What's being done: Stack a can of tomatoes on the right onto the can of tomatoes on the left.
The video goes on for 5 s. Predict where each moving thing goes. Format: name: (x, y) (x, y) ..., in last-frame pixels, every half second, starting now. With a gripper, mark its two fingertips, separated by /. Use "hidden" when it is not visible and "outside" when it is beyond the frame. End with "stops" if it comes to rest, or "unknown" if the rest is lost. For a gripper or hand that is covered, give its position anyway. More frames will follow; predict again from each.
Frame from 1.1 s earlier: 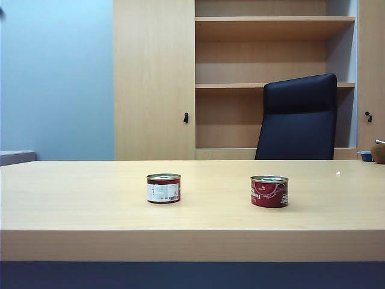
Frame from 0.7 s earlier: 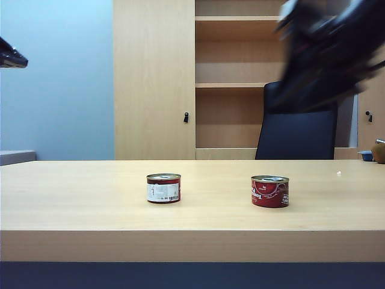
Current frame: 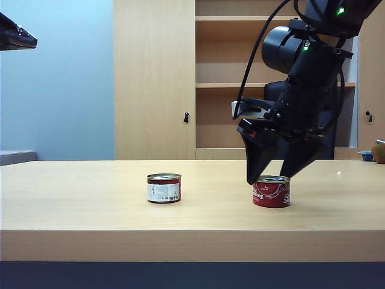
red tomato can: (271, 191) (272, 191) (214, 141) (170, 143) (165, 156) (164, 165) stops
robot's left gripper: (36, 44)/(36, 44) (36, 45)/(36, 45) (36, 44)/(36, 44) (34, 51)/(34, 51) (31, 58)/(31, 58) (31, 58)/(31, 58) (28, 62)/(28, 62) (14, 47)/(14, 47) outside outside outside
robot's right gripper: (250, 183)/(282, 181) (261, 190)/(286, 188) (218, 141)/(241, 141) (156, 145)/(179, 144) (154, 153)/(178, 152) (147, 153)/(181, 152) (144, 48)/(146, 49) outside outside outside outside

